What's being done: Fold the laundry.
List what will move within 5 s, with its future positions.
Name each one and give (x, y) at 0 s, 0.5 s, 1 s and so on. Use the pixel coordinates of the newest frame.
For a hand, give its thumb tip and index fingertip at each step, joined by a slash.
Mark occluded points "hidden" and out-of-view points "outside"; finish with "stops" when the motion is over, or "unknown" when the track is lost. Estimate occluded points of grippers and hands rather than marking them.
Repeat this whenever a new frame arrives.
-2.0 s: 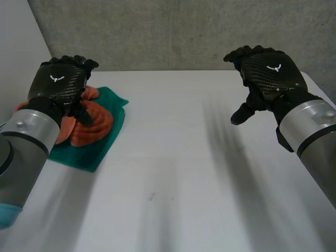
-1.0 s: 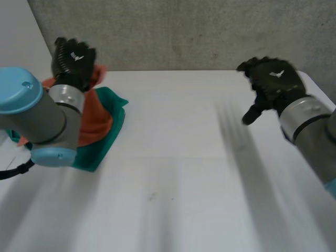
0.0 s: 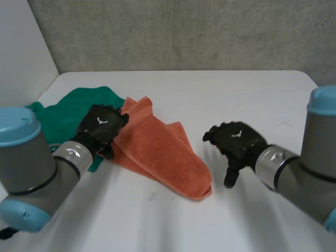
orange towel: (155, 149) (154, 148) (155, 142) (168, 127) (181, 111) (192, 101) (189, 86) (196, 142) (195, 146) (194, 150) (192, 135)
left robot hand: (110, 156)/(127, 118) (124, 141)/(139, 113) (123, 108)/(136, 86) (99, 99)/(113, 75) (76, 91)/(89, 63) (75, 82)/(86, 61) (87, 59)/(94, 39) (93, 125)/(103, 98) (88, 126)/(96, 99) (82, 128)/(90, 101) (84, 100)/(91, 76)
right robot hand: (228, 185)/(205, 139) (219, 199)/(197, 151) (231, 171)/(212, 126) (254, 134)/(234, 94) (278, 97)/(256, 63) (278, 82)/(256, 59) (262, 77)/(246, 59) (256, 161)/(232, 141) (267, 182)/(247, 155) (277, 203)/(262, 169) (289, 145)/(277, 117)

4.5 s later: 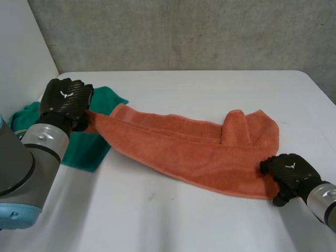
orange towel: (194, 150) (192, 135) (190, 121) (185, 107) (185, 112) (193, 144) (199, 153) (201, 150) stops
left robot hand: (82, 128)/(90, 101) (84, 100)/(91, 76) (85, 72)/(92, 52) (86, 82)/(92, 63) (86, 114)/(94, 95) (83, 142)/(95, 121) (96, 137)/(107, 115) (106, 122)/(115, 99) (101, 120)/(111, 98) (99, 115)/(110, 89) (91, 141)/(103, 98)
right robot hand: (277, 203)/(262, 169) (289, 145)/(277, 117) (302, 87)/(292, 65) (297, 81)/(287, 65) (292, 112)/(279, 97) (303, 143)/(284, 125) (292, 136)/(277, 117) (286, 118)/(275, 89) (280, 125)/(270, 94) (284, 117)/(276, 82) (299, 170)/(287, 137)

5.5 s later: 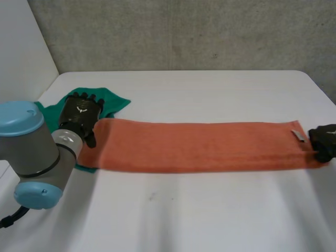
orange towel: (201, 146) (231, 150) (192, 147) (192, 147) (192, 147) (192, 148) (192, 151) (193, 153) stops
left robot hand: (92, 145)/(101, 101) (89, 144)/(99, 100) (100, 144)/(111, 99) (140, 145)/(157, 105) (143, 150)/(157, 123) (143, 152)/(155, 127) (138, 147)/(148, 112) (133, 142)/(142, 96) (169, 140)/(184, 91) (168, 179)/(177, 137) (159, 157)/(170, 109)
right robot hand: (319, 158)/(312, 139) (330, 115)/(317, 93) (175, 153)/(154, 129) (234, 164)/(218, 124) (241, 174)/(226, 136) (236, 179)/(220, 142) (216, 175)/(192, 140) (195, 171)/(165, 137) (225, 145)/(213, 103) (216, 165)/(204, 129) (228, 148)/(218, 106)

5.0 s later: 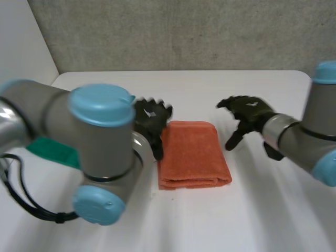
orange towel: (192, 155) (192, 155) (191, 155) (193, 149) (238, 122) (298, 107) (308, 109) stops
left robot hand: (159, 157)/(170, 109) (138, 145)/(146, 90) (136, 141)/(144, 83) (137, 140)/(146, 82) (136, 142)/(146, 86) (137, 144)/(147, 90) (137, 144)/(147, 89) (123, 131)/(131, 74) (104, 117)/(111, 64) (103, 127)/(117, 91) (118, 120)/(129, 100)
right robot hand: (228, 148)/(218, 106) (231, 180)/(223, 137) (222, 178)/(215, 145) (216, 156)/(209, 136) (263, 114)/(257, 98) (324, 109)/(321, 93) (335, 111)/(332, 94) outside (277, 111)/(264, 61) (211, 210)/(185, 162) (238, 195)/(217, 147)

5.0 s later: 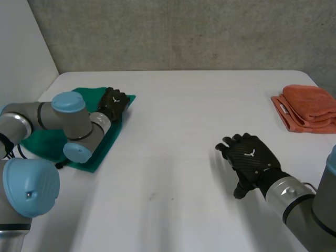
green towel: (71, 128) (71, 128) (121, 151) (162, 170) (162, 170) (162, 170) (162, 170) (162, 170) (162, 165) (163, 154) (166, 138)
left robot hand: (118, 120)/(129, 100) (115, 120)/(124, 100) (168, 160)/(188, 125) (195, 183)/(222, 139) (120, 140)/(139, 109) (108, 126)/(121, 108) (109, 124)/(120, 108) (107, 124)/(120, 108) (104, 123)/(117, 106) (99, 121)/(113, 102) (94, 115)/(102, 99)
right robot hand: (238, 195)/(217, 147) (243, 193)/(223, 144) (280, 168)/(267, 120) (295, 160)/(284, 112) (222, 215)/(191, 166) (191, 232)/(156, 185) (162, 243)/(128, 201) (144, 249)/(115, 211) (155, 227)/(132, 191) (183, 175)/(162, 146) (235, 128)/(214, 102)

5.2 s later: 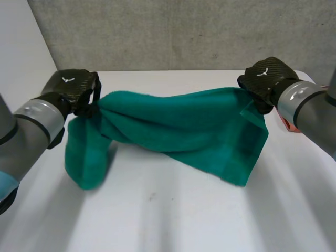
green towel: (168, 130) (173, 34) (169, 149) (168, 150) (166, 142) (163, 131) (161, 120) (164, 117) (168, 117) (172, 124) (171, 156)
left robot hand: (91, 112)/(97, 99) (99, 33)/(104, 12) (116, 194)/(132, 149) (78, 155)/(93, 125) (57, 129)/(70, 105) (41, 106)/(50, 86) (25, 82)/(31, 67) (40, 97)/(46, 82) (62, 122)/(69, 106) (78, 145)/(86, 128) (65, 164)/(78, 146)
right robot hand: (262, 110)/(242, 85) (264, 15)/(255, 0) (262, 176)/(240, 150) (265, 193)/(244, 153) (279, 166)/(261, 132) (296, 130)/(281, 105) (313, 93)/(301, 79) (300, 103)/(287, 88) (279, 126)/(264, 107) (266, 148)/(248, 126) (281, 170)/(261, 149)

